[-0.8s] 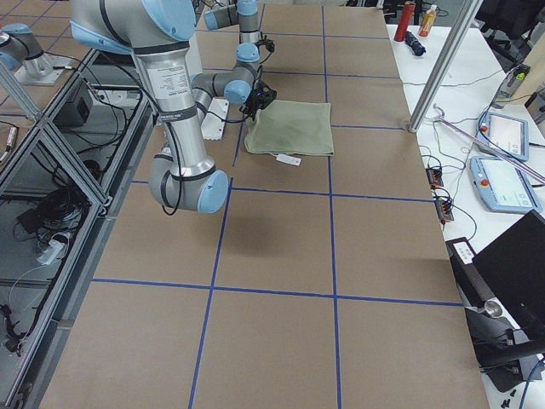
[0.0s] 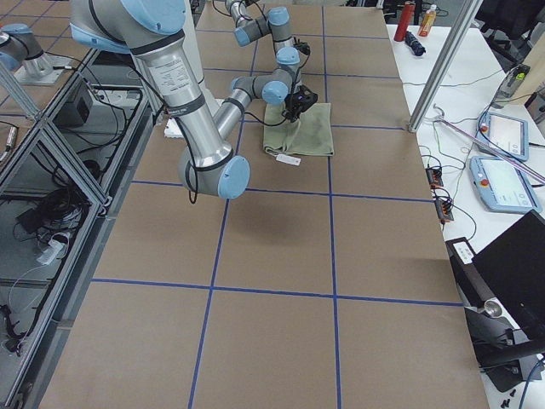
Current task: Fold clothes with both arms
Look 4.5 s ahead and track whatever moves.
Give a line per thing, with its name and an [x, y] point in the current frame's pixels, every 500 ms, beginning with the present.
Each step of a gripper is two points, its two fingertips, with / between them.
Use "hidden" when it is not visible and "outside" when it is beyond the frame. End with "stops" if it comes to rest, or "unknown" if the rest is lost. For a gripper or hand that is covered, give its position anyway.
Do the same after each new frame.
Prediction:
robot's left gripper: [292, 92]/[293, 92] [325, 91]/[328, 94] [340, 73]/[347, 81] [341, 44]/[344, 52] [337, 5]/[334, 15] outside outside outside stops
robot's right gripper: [296, 121]/[296, 122] [323, 126]/[320, 129] [340, 126]/[329, 139] [352, 153]/[345, 170] [344, 204]/[345, 227] [325, 239]/[332, 266] [310, 243]/[315, 271] [296, 250]/[298, 279] [290, 255]/[291, 285] [287, 260]/[286, 290]

